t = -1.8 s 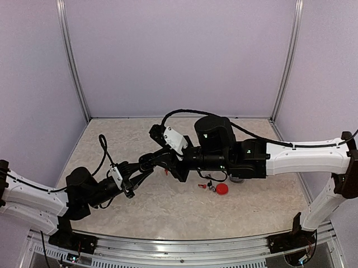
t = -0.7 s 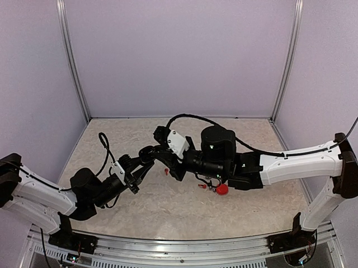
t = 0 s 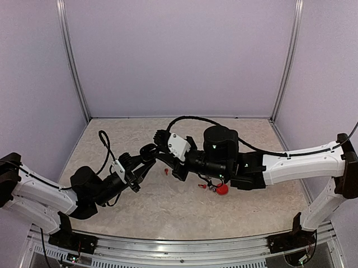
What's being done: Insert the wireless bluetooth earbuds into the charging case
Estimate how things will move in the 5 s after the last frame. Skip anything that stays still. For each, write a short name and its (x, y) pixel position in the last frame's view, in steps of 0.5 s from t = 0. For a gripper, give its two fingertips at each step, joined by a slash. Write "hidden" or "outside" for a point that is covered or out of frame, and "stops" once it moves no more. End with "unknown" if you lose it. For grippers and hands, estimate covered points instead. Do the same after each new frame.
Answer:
black charging case: (149, 152) (150, 153) (150, 153) (149, 152) (151, 154) (155, 156) (156, 157) (158, 160) (159, 162) (156, 161) (152, 160)
robot's left gripper: (150, 155)/(155, 160) (153, 157)/(157, 163) (150, 149)/(154, 155) (148, 149)/(151, 155) (155, 158)/(157, 164) (159, 162)/(160, 168) (160, 162)/(162, 169) (160, 163)/(162, 170) (162, 166)/(164, 173) (159, 164)/(161, 171) (154, 162)/(156, 169)
robot's right gripper: (155, 154)/(158, 149) (155, 157)/(162, 142) (164, 168)/(171, 144) (172, 163)/(182, 131) (163, 155)/(173, 126) (158, 155)/(170, 130) (159, 159)/(170, 134) (168, 162)/(174, 133) (161, 161)/(170, 136) (172, 166)/(178, 138) (195, 152)/(207, 140)

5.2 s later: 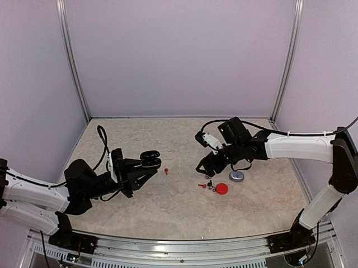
black earbud: (210, 184) hidden hidden hidden hidden (195, 194) hidden hidden hidden hidden hidden
red earbud: (202, 186) (202, 186) (202, 186) (201, 186) (194, 189) (194, 189) (193, 189) (191, 190) (188, 190) hidden (188, 190)
robot's right gripper: (197, 169)/(208, 160) (204, 181)/(211, 175) (208, 185)/(214, 180) (207, 185)/(210, 183) (197, 193)/(198, 191) (199, 197)/(202, 192) (194, 194)/(197, 187) (192, 195)/(194, 188) (191, 198)/(193, 192) (197, 205)/(198, 202) (205, 220)/(208, 214)

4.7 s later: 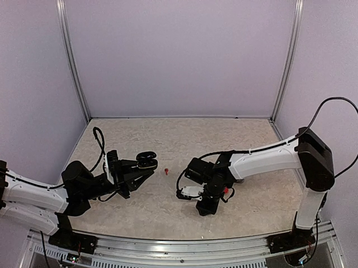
black charging case: (147, 161) (148, 161) (147, 162) (145, 160) (146, 160) (149, 161) (153, 163) (155, 162) (153, 159) (152, 156) (150, 151)
robot's left gripper: (150, 163)/(152, 170) (151, 164)/(153, 171) (150, 165)/(152, 171) (148, 163)/(150, 169) (149, 162)/(150, 168) (154, 165)/(155, 171) (158, 167)/(158, 174) (159, 166)/(159, 173) (160, 166)/(161, 173) (158, 162)/(160, 168) (154, 152)/(157, 158)
robot's right gripper: (202, 215)/(203, 211) (206, 220)/(208, 214) (207, 219)/(208, 215) (198, 202)/(199, 198) (184, 155)/(185, 151) (164, 153)/(164, 148) (152, 161)/(152, 156) (147, 162)/(148, 157) (146, 160)/(146, 155) (146, 158)/(147, 154) (147, 140)/(149, 137)

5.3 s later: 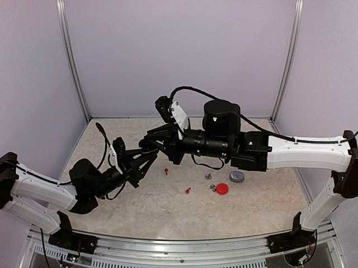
robot's right gripper: (146, 138)/(148, 135) (142, 144)/(144, 141) (139, 144)/(141, 141) (139, 144)/(141, 141) (141, 145)/(143, 142) (144, 147)/(146, 145) (144, 147)/(146, 145) (146, 151)/(149, 147) (146, 154)/(151, 146) (144, 152)/(151, 142) (145, 147)/(152, 135)

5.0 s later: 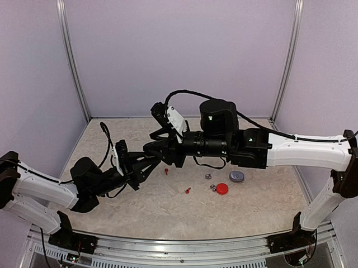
black charging case: (153, 151) (153, 150) (154, 149) (155, 149) (155, 149) (156, 149) (157, 151) (157, 152) (159, 158) stops
robot's left gripper: (156, 153)/(159, 159) (157, 154)/(160, 160) (157, 152)/(160, 158) (159, 151)/(161, 157) (158, 151)/(161, 157) (159, 152)/(161, 158) (160, 154)/(163, 160) (160, 155)/(163, 161) (163, 161)/(164, 168) stops
robot's right gripper: (145, 148)/(152, 136) (147, 148)/(153, 136) (152, 148)/(160, 131) (151, 150)/(163, 129) (154, 147)/(167, 127) (156, 145)/(169, 126) (158, 142)/(171, 124) (157, 146)/(168, 128) (167, 150)/(172, 128) (165, 166)/(165, 147) (166, 171)/(164, 153)

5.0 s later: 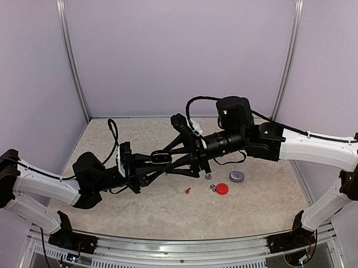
black charging case: (161, 158) (162, 160) (162, 159) (165, 157) (179, 148) (206, 136) (216, 137) (217, 139) stops
robot's left gripper: (164, 160)/(166, 167) (165, 160)/(166, 167) (165, 161)/(166, 167) (166, 161)/(167, 167) (157, 146)/(165, 171) (132, 132)/(147, 138) (126, 139)/(143, 139) (129, 140)/(147, 141) (130, 138)/(149, 140) (132, 140)/(151, 143) (135, 141)/(154, 146)
robot's right gripper: (166, 171)/(164, 153) (166, 169)/(165, 153) (166, 166)/(166, 156) (166, 165)/(167, 158) (182, 147)/(183, 142) (210, 131)/(212, 130) (218, 137)/(221, 137) (218, 139)/(221, 140) (219, 141)/(225, 141) (224, 126)/(232, 126) (215, 157)/(223, 152)

